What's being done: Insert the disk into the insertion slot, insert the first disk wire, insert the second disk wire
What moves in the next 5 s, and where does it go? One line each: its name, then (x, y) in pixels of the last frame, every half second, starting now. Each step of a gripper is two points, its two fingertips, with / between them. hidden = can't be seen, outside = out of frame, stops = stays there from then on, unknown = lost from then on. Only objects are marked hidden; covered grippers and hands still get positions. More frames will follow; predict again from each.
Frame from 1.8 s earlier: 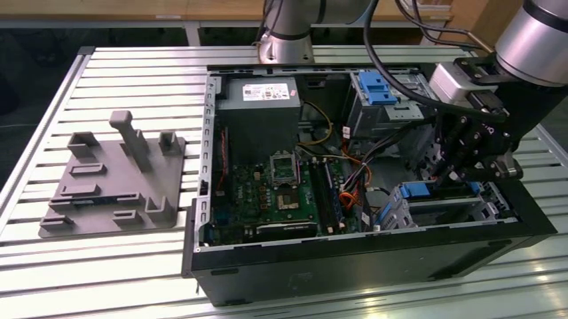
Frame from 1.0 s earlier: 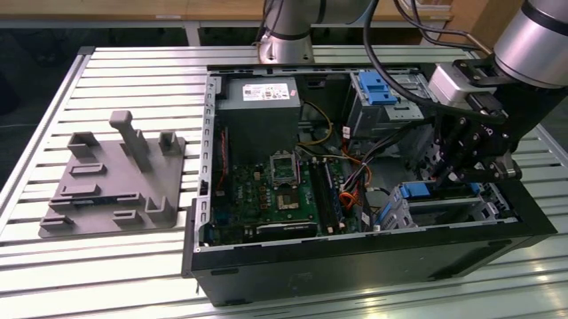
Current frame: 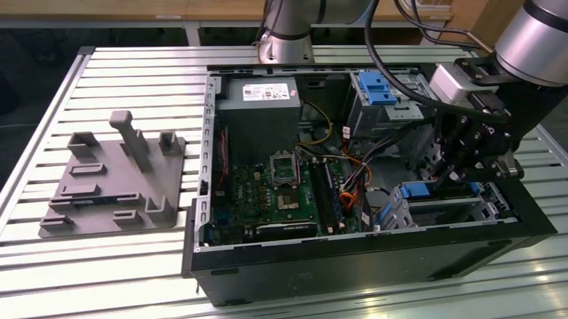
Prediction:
gripper: (437, 178)/(441, 184) (438, 178)/(442, 184) (438, 179)/(442, 185) (437, 180)/(441, 186) (437, 180)/(441, 186) (436, 181)/(440, 187) (436, 182)/(440, 188) (435, 176)/(444, 190) (441, 165)/(453, 183) (447, 157)/(459, 175) (453, 151)/(463, 167)

